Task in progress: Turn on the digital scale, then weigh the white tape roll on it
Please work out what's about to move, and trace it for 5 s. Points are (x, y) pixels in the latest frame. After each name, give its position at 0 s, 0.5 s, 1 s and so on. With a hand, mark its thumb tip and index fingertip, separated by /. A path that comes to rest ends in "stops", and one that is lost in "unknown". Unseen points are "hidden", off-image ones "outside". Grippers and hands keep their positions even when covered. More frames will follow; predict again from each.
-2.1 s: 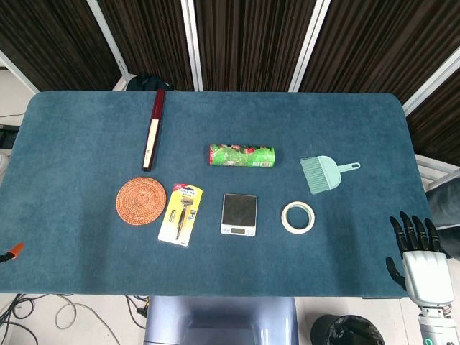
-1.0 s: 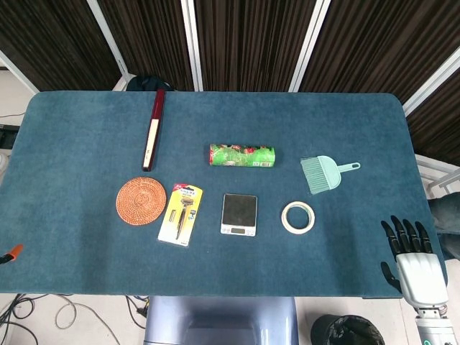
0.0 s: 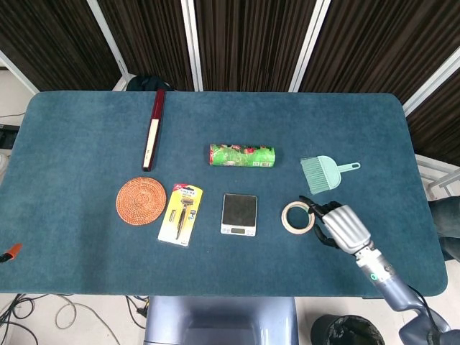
right robot hand: (316, 226)/(300, 197) (283, 231)/(259, 208) (262, 233)/(236, 218) (254, 237)/(230, 225) (250, 240)/(226, 230) (247, 238)/(224, 230) stops

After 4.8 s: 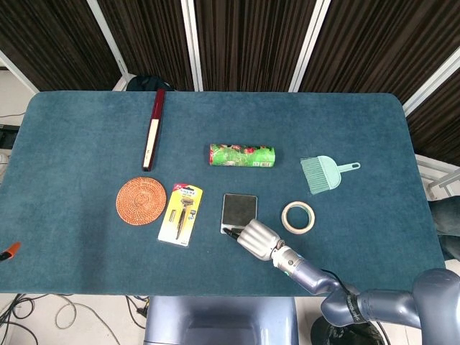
right robot hand: (246, 237)/(224, 229) (246, 237)/(224, 229) (245, 237)/(224, 229) (244, 237)/(224, 229) (244, 237)/(224, 229) (244, 232)/(224, 223) (257, 226)/(231, 199) (285, 225)/(267, 189) (292, 236)/(275, 199) (293, 239)/(277, 203) (297, 236)/(281, 201)

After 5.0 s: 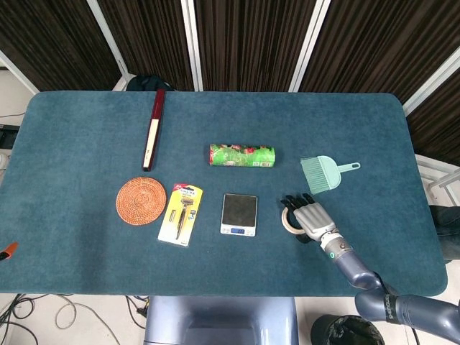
white tape roll: (298, 218) (298, 218) (295, 217) (267, 210) (244, 213) (239, 212) stops
right robot hand: (297, 236)/(281, 201) (297, 236)/(283, 205) (295, 234)/(281, 205) (269, 226)/(253, 198) (246, 230)/(229, 202) (241, 229)/(224, 202) (242, 228)/(224, 200) (243, 227)/(224, 199) (244, 227)/(224, 199) (254, 227)/(232, 194) (290, 224)/(268, 185)

